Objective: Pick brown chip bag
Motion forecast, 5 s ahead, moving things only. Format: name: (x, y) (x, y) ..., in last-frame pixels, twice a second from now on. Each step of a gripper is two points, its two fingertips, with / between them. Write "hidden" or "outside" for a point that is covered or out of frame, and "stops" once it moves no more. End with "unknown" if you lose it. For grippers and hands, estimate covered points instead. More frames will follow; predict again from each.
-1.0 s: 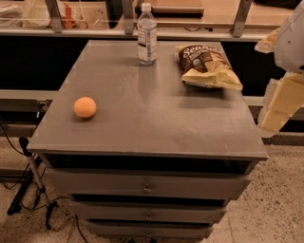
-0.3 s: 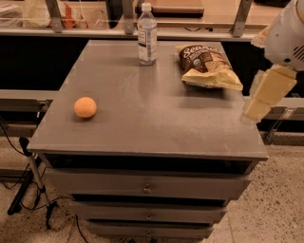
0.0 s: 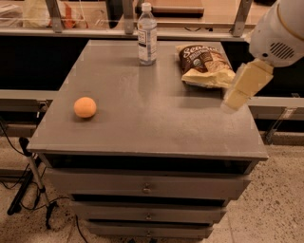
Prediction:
brown chip bag: (207, 67) (207, 67) (207, 67) (207, 67) (207, 67) (207, 67) (207, 67) (207, 67) (208, 68) (207, 66) (206, 58)
robot gripper with yellow fingers: (227, 110)/(227, 99) (209, 100)/(210, 91) (208, 99)/(209, 89) (199, 86)/(204, 79) (190, 74)/(199, 70) (183, 66)/(198, 64) (180, 66)/(204, 66) (177, 66)/(210, 67) (182, 72)/(218, 73) (192, 72)/(209, 72) (197, 65)/(208, 64)

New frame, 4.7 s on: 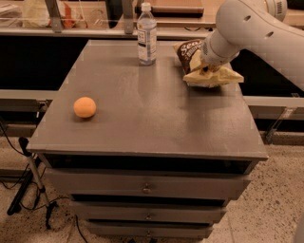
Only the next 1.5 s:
brown chip bag: (207, 65) (206, 55) (205, 45) (207, 35)
robot gripper with yellow fingers: (195, 72)/(207, 71) (198, 61)/(209, 60) (200, 49)/(211, 48) (204, 40)/(214, 39)

